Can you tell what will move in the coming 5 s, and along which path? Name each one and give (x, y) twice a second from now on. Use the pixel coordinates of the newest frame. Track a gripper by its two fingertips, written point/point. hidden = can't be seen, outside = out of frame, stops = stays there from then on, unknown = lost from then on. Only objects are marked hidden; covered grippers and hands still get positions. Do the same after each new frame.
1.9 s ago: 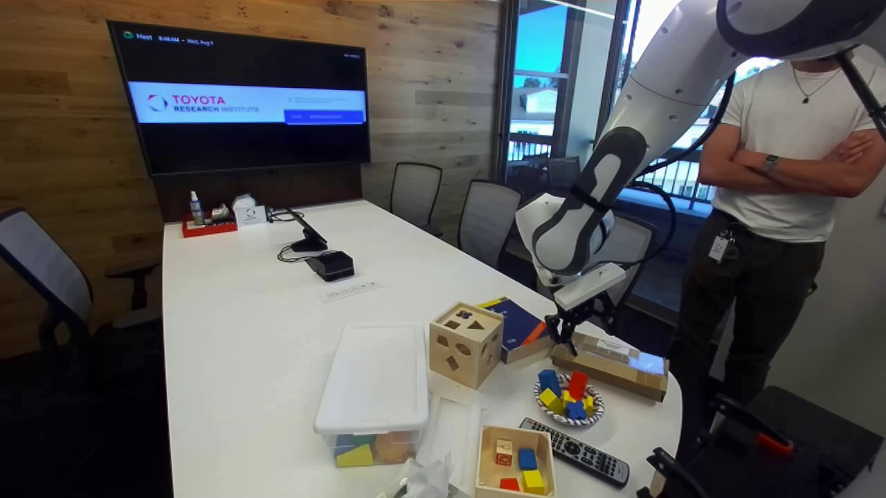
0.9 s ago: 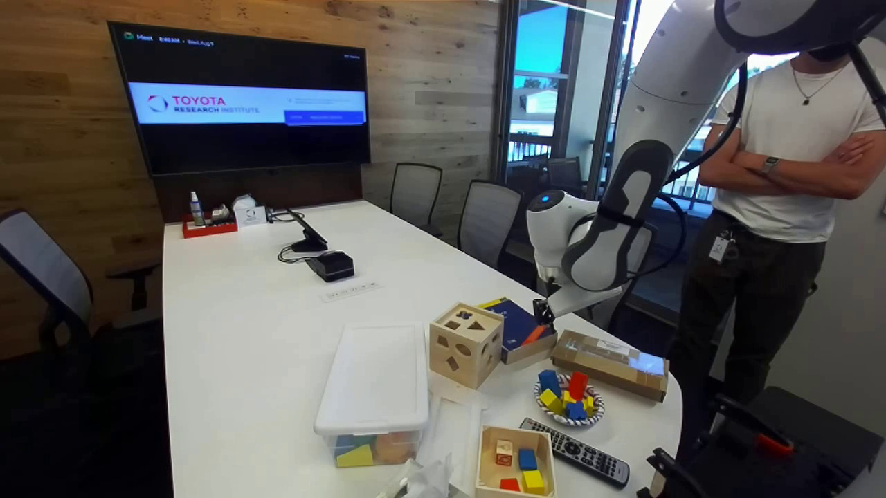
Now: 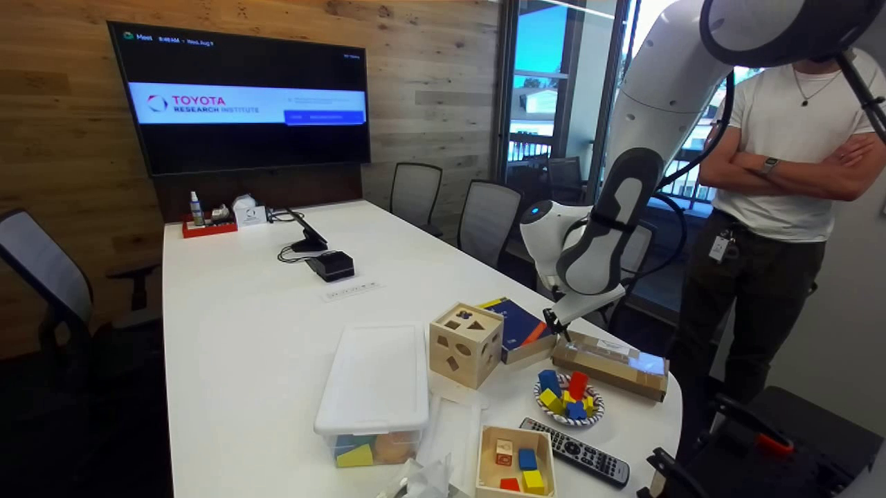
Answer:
gripper: (602, 321)/(569, 338) (595, 323)/(564, 341) (599, 320)/(567, 335) (584, 327)/(552, 344) (575, 337)/(544, 356) (581, 345)/(549, 365) (583, 346)/(551, 365) (586, 348)/(554, 367) stops

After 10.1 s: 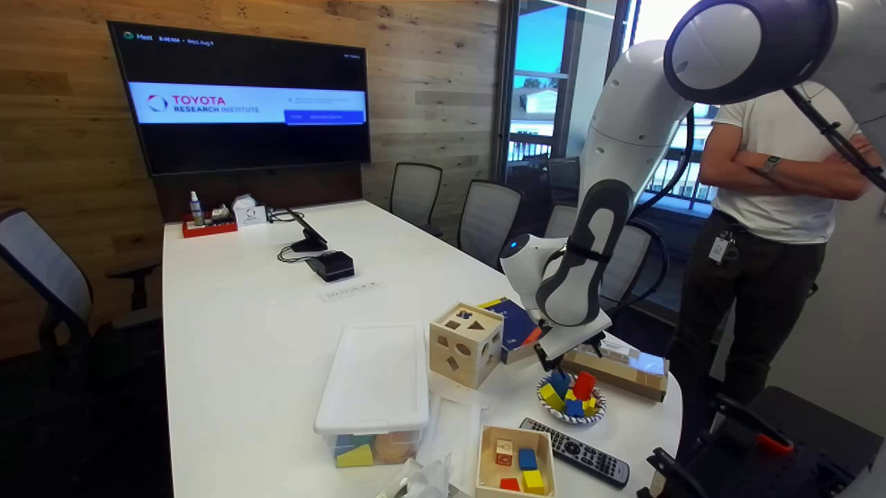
gripper: (596, 355)/(563, 374) (596, 355)/(563, 374) (596, 355)/(563, 374) (596, 355)/(563, 374) (596, 356)/(564, 375) (593, 355)/(561, 375) (578, 345)/(546, 363) (578, 346)/(547, 364) (579, 358)/(548, 377) stops

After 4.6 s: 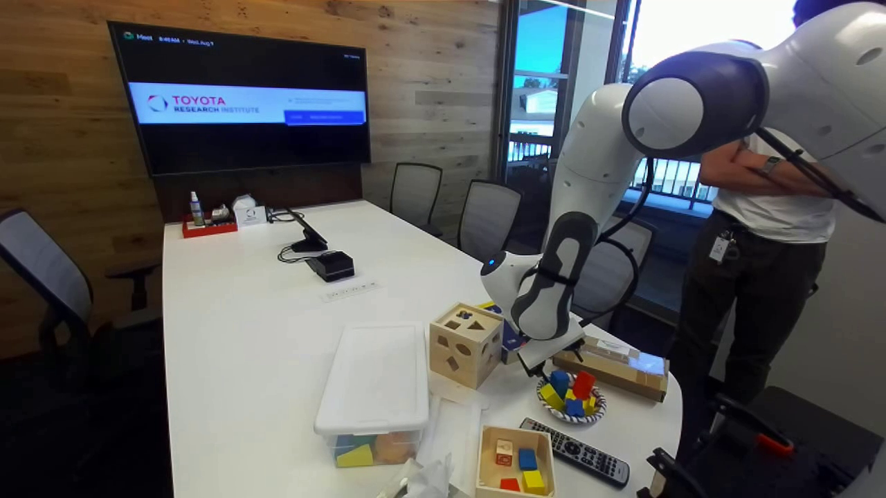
gripper: (577, 359)/(547, 378) (577, 359)/(547, 378) (576, 359)/(546, 378) (570, 352)/(539, 370) (569, 346)/(537, 362) (570, 351)/(539, 368) (568, 351)/(537, 369) (564, 354)/(533, 373) stops

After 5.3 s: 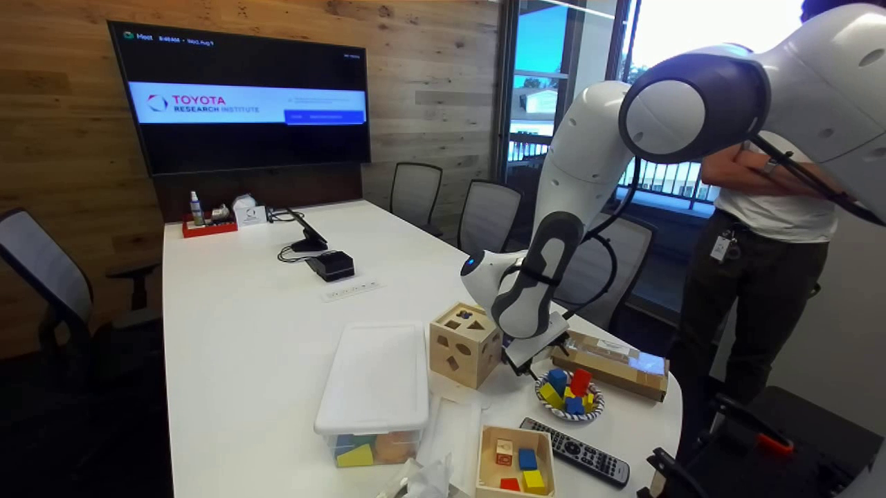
gripper: (563, 354)/(535, 376) (561, 354)/(533, 376) (553, 352)/(522, 368) (561, 353)/(529, 368) (567, 337)/(534, 352) (571, 343)/(538, 360) (567, 341)/(535, 359) (576, 344)/(544, 362) (581, 348)/(549, 365) (585, 348)/(552, 366) (590, 349)/(556, 364)

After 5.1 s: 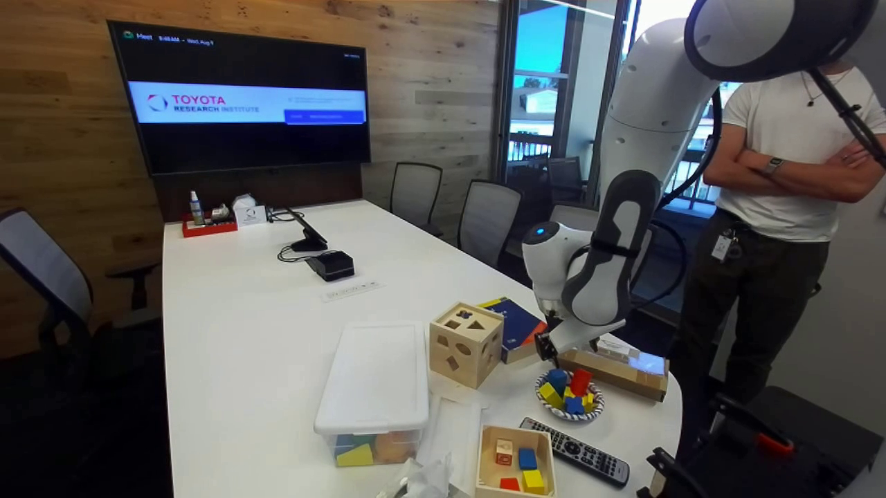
gripper: (591, 348)/(557, 364) (591, 350)/(557, 365) (594, 355)/(561, 372) (599, 362)/(566, 379) (598, 361)/(564, 379) (591, 360)/(559, 377) stops

